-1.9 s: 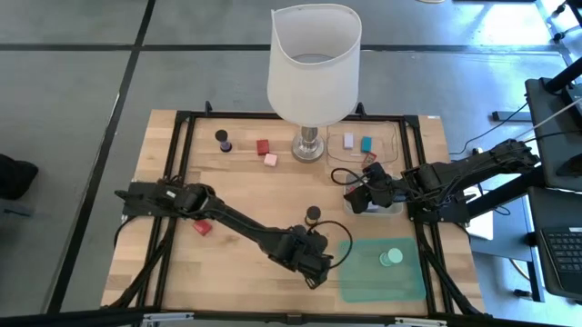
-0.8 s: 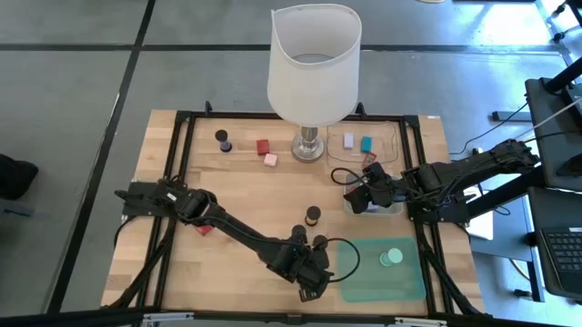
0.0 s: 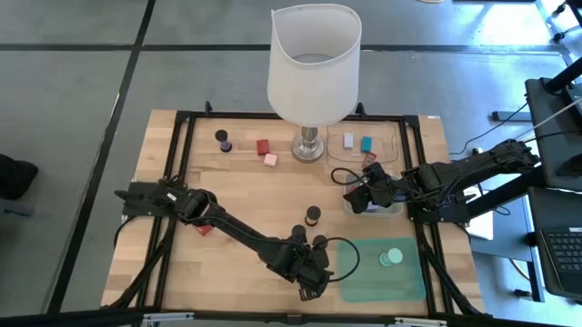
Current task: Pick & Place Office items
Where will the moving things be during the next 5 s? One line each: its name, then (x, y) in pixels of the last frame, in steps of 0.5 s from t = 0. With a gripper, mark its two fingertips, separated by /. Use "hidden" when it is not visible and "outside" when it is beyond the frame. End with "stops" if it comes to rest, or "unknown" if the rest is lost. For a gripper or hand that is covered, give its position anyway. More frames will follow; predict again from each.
robot's left gripper: (312, 258)/(315, 272) (318, 250)/(322, 269) (315, 230)/(319, 252) (277, 218)/(284, 238) (255, 186)/(264, 204) (218, 150)/(231, 159) (203, 143)/(217, 149) (209, 136)/(222, 143) (214, 134)/(228, 144) stops

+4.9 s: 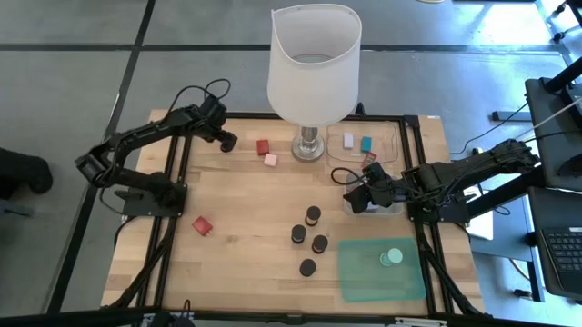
black-capped purple bottle: (223, 141) (223, 141) (239, 155) (256, 177) (274, 199) (287, 205) (298, 210) stops
robot's left gripper: (215, 134)/(231, 142) (219, 137)/(228, 141) (231, 145)/(238, 152) (250, 170)/(255, 179) (272, 192)/(276, 203) (292, 198)/(296, 210) (297, 201)/(300, 213) (298, 199)/(302, 214) (294, 187)/(297, 205) (238, 189)/(234, 208) (206, 214)/(200, 232)

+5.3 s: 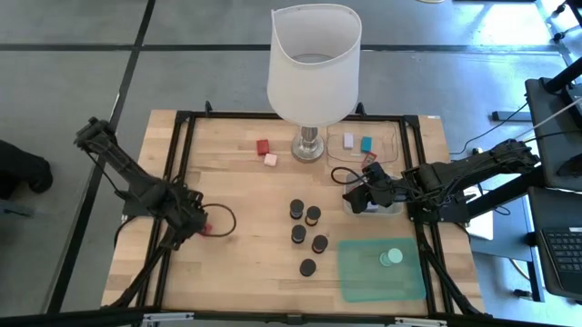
small red box: (202, 226) (202, 226) hidden hidden hidden hidden (268, 201) (288, 188) (303, 182) stops
robot's left gripper: (199, 219)/(191, 236) (204, 219)/(196, 237) (207, 218)/(200, 235) (207, 220)/(201, 237) (206, 226)/(204, 239) (242, 214)/(242, 226) (266, 193)/(269, 205) (288, 179)/(289, 191) (308, 174)/(310, 186) (300, 176)/(302, 187) (299, 177)/(300, 189)

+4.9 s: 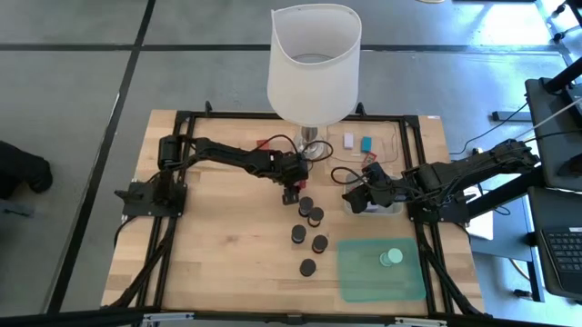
small pink eraser: hidden hidden hidden hidden hidden (270, 160) (270, 161) (284, 165) (301, 168) stops
robot's left gripper: (298, 177)/(300, 188) (301, 177)/(302, 192) (289, 159)/(287, 174) (274, 160)/(269, 175) (272, 152)/(270, 167) (275, 154)/(273, 168) (272, 157)/(272, 169) (285, 162)/(286, 172) (301, 164)/(303, 173) (305, 163)/(307, 173) (305, 165)/(307, 177)

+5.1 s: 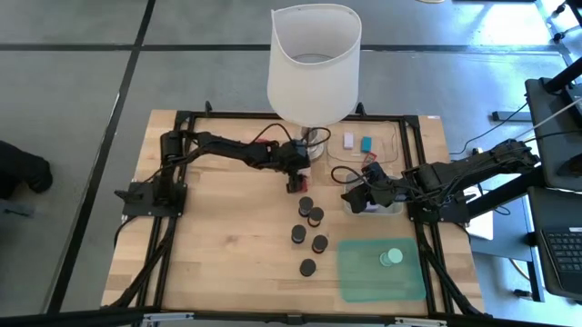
small red box: (263, 146) hidden hidden (263, 146) (262, 144) (261, 146) (261, 146) (260, 147) (261, 148) (266, 151) (281, 159)
robot's left gripper: (305, 164)/(306, 176) (272, 148)/(279, 159) (262, 157)/(269, 168) (255, 145)/(266, 159) (251, 147)/(264, 157) (253, 137)/(268, 143) (252, 135)/(269, 141) (252, 142)/(269, 147) (253, 144)/(268, 151) (259, 151)/(268, 157) (277, 158)/(284, 165)
robot's right gripper: (341, 196)/(351, 191) (341, 196)/(351, 191) (341, 192)/(351, 188) (341, 191)/(351, 186) (341, 187)/(351, 183) stops

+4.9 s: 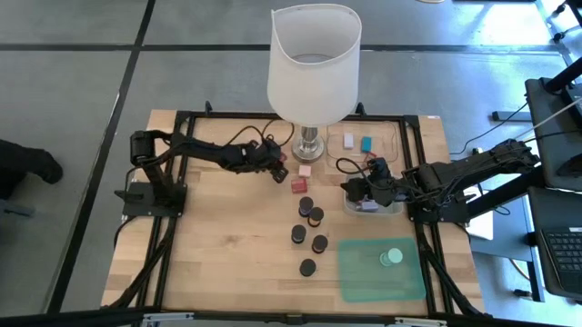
small red box: (279, 157) (289, 167) (295, 173) (301, 178) stops
robot's left gripper: (274, 156)/(282, 163) (285, 165)/(292, 173) (296, 176)/(302, 186) (299, 179)/(304, 189) (298, 177)/(304, 189) (295, 159)/(303, 175) (256, 147)/(265, 163) (222, 149)/(232, 161) (223, 150)/(230, 162) (225, 154)/(231, 168) (225, 154)/(231, 168)

